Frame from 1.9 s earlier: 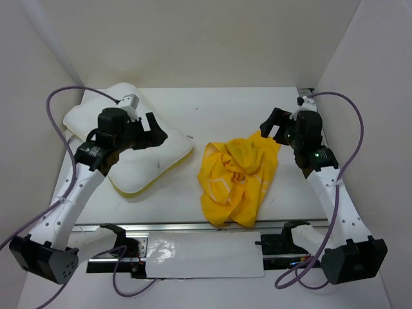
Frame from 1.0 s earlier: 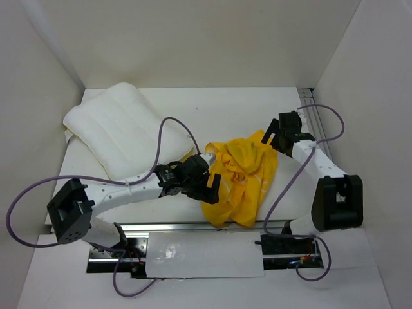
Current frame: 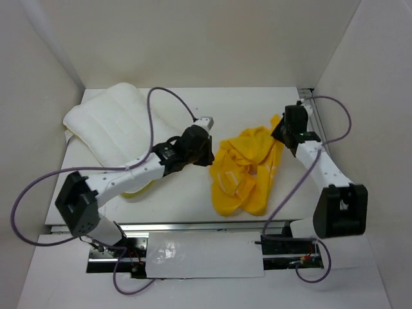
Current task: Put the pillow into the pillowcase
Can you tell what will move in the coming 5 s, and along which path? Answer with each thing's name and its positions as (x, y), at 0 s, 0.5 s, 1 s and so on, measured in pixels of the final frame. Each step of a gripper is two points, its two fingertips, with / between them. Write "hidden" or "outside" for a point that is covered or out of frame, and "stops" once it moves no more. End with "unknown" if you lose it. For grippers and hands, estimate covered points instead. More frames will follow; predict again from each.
yellow Pikachu pillowcase: (246, 169) (275, 141) (261, 111) (259, 145) (260, 160) (260, 160) (260, 160) (260, 159) (258, 157) (245, 137) (244, 120)
robot's left gripper: (214, 158)/(214, 158) (202, 152)/(220, 156) (188, 146)/(209, 150) (177, 149)/(199, 152) (169, 173)/(190, 173) (178, 172)/(195, 169) (185, 166)/(194, 163) (189, 156)/(189, 156) (189, 152)/(189, 152) (187, 128)/(187, 128) (155, 95)/(155, 95)
robot's right gripper: (277, 133)/(277, 133) (278, 91)/(278, 91) (287, 34)/(287, 34) (282, 116)/(292, 120) (286, 138)/(306, 151) (276, 171)/(292, 186) (276, 174)/(291, 190) (267, 188)/(281, 205) (271, 189)/(274, 193) (299, 115)/(299, 115) (345, 52)/(345, 52)

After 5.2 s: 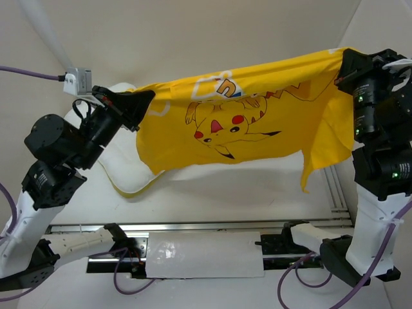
yellow Pikachu pillowcase: (248, 118) (232, 123) (255, 73) (260, 81) (257, 110) (255, 140) (254, 149) (256, 148) (259, 147) (265, 144) (266, 145)
robot's left gripper: (151, 89)/(151, 89) (186, 50)/(186, 50) (183, 33)/(183, 33) (187, 130)/(187, 130) (179, 138)/(196, 135) (187, 123)/(205, 122) (194, 120)/(211, 120) (197, 123)/(214, 122) (200, 130)/(216, 130) (211, 153)/(212, 153) (203, 168)/(212, 170)
robot's right gripper: (351, 48)/(351, 48) (317, 49)/(317, 49) (344, 12)/(344, 12) (273, 143)/(274, 143) (262, 164)/(283, 170) (271, 153)/(291, 162) (283, 131)/(302, 142) (260, 156)/(280, 162) (274, 158)/(274, 158) (297, 154)/(297, 154) (300, 147)/(301, 147)

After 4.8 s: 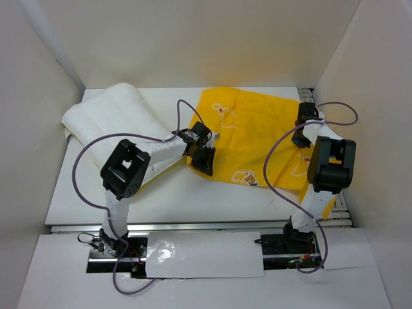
white pillow with yellow edge: (125, 139) (125, 139) (124, 139) (119, 137) (122, 134) (161, 121) (181, 121) (182, 126) (163, 136) (153, 144) (152, 146)
yellow Pikachu pillowcase: (266, 145) (266, 145) (266, 145) (265, 145) (265, 146) (265, 148) (265, 149) (266, 149) (259, 143) (254, 141) (253, 141)
robot's left gripper: (209, 173)/(212, 174) (191, 134)/(205, 136) (153, 141)/(173, 138) (153, 144)/(153, 144) (151, 133)/(151, 133) (186, 96)/(186, 96) (197, 104)/(213, 104) (155, 90)/(172, 89) (145, 131)/(151, 128) (144, 136)/(163, 131) (184, 138)/(202, 142)
robot's right gripper: (301, 147)/(301, 147) (289, 140)/(305, 146) (245, 136)/(262, 136) (226, 144)/(241, 142) (245, 146)/(245, 146) (237, 137)/(237, 137) (239, 139)/(239, 139) (234, 137)/(234, 137) (213, 134)/(213, 134) (205, 135)/(205, 135) (209, 134)/(209, 134)

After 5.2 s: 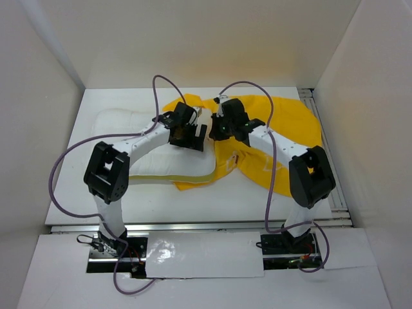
white pillow with yellow edge: (152, 146) (152, 145) (154, 143) (156, 139) (156, 141) (160, 150) (159, 156) (158, 159) (158, 159) (157, 157) (155, 154)
yellow Pikachu pillowcase: (253, 142) (253, 143) (255, 147) (257, 152) (256, 155) (257, 161) (257, 165) stops
robot's left gripper: (184, 146)/(202, 150) (194, 148)/(194, 148) (197, 135)/(197, 135) (197, 133)/(197, 133) (196, 130)/(196, 130) (203, 149)/(203, 149) (201, 159)/(201, 159) (198, 165)/(198, 165) (198, 164)/(198, 164) (198, 162)/(198, 162) (197, 157)/(197, 157)
robot's right gripper: (210, 135)/(210, 135) (214, 138)/(214, 138) (208, 141)/(208, 141) (213, 142)/(213, 142) (206, 153)/(206, 153) (210, 134)/(210, 134) (205, 156)/(222, 152) (220, 142)/(238, 142) (221, 142)/(222, 142) (224, 138)/(224, 138) (219, 125)/(219, 125)

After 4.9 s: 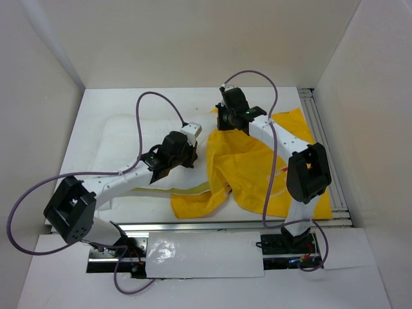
yellow Pikachu pillowcase: (256, 165) (256, 165) (255, 165) (255, 165) (250, 164) (242, 158) (241, 156) stops
robot's left gripper: (197, 157)/(197, 157) (195, 162)/(195, 162) (195, 162)/(195, 162) (194, 162)/(194, 162) (191, 152)/(191, 152) (193, 147)/(193, 147) (188, 135)/(200, 138) (173, 152)/(193, 161) (184, 167)/(199, 180) (192, 167)/(192, 167) (192, 164)/(192, 164)
robot's right gripper: (219, 126)/(219, 126) (222, 131)/(224, 131) (220, 134)/(230, 133) (219, 132)/(219, 132) (198, 117)/(198, 117) (182, 122)/(182, 122) (189, 116)/(204, 115) (224, 138)/(239, 137) (229, 164)/(243, 163) (216, 175)/(229, 173) (221, 160)/(221, 160)

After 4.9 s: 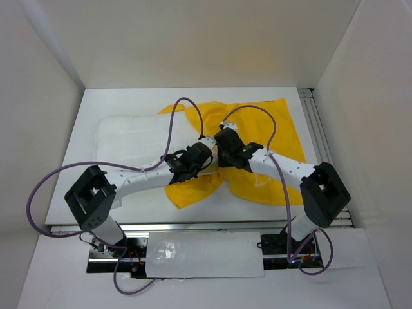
white pillow with yellow edge: (156, 151) (163, 146) (162, 147) (161, 147) (161, 147) (161, 148) (161, 151) (160, 154) (157, 148) (156, 143) (166, 151)
yellow Pikachu pillowcase: (241, 155) (246, 150) (244, 152) (243, 153) (243, 153) (243, 153) (243, 154) (244, 154) (235, 144) (224, 125) (237, 132)
robot's left gripper: (191, 165)/(191, 165) (203, 146)/(203, 146) (184, 158)/(203, 165) (157, 144)/(180, 143) (150, 124)/(169, 118) (165, 131)/(165, 131) (163, 130)/(163, 130) (162, 131)/(162, 131) (167, 122)/(167, 122) (165, 117)/(165, 117) (169, 124)/(169, 124)
robot's right gripper: (221, 161)/(221, 161) (209, 150)/(209, 150) (210, 160)/(217, 159) (215, 137)/(231, 136) (204, 125)/(219, 121) (194, 126)/(207, 121) (192, 127)/(204, 121) (205, 120)/(205, 120) (178, 113)/(178, 113) (163, 103)/(163, 103) (169, 116)/(172, 115)

